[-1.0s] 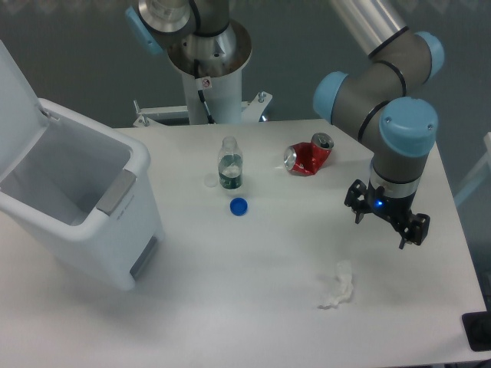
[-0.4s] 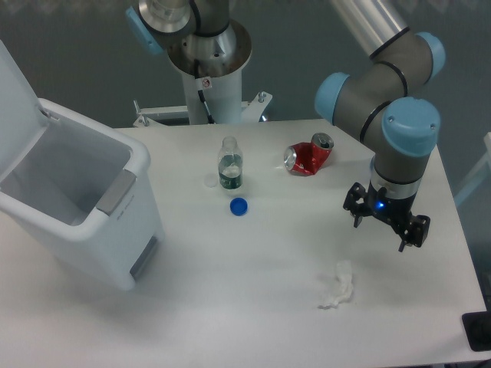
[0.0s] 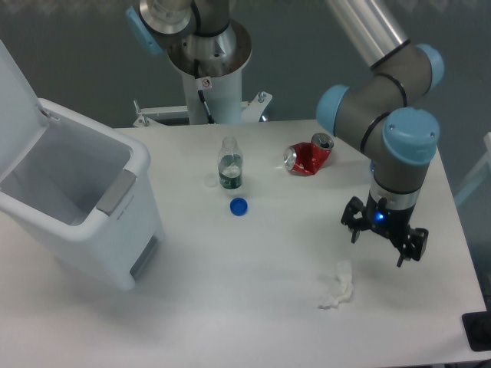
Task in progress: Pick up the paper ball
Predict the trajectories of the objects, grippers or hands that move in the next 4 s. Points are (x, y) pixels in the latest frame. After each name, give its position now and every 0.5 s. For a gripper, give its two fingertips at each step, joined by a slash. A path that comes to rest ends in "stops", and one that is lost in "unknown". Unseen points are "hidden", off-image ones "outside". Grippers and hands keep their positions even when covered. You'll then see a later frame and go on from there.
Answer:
crumpled white paper: (340, 288) (340, 288) (340, 288) (340, 288) (340, 289) (340, 289) (344, 285) (358, 275) (380, 248)
gripper: (398, 261)/(356, 240) (375, 304)/(337, 279) (353, 308)/(318, 281) (354, 308)/(320, 280) (361, 302)/(327, 275) (350, 297)/(333, 283) (345, 289)/(345, 289) (362, 279)/(362, 279) (389, 243)/(389, 243)

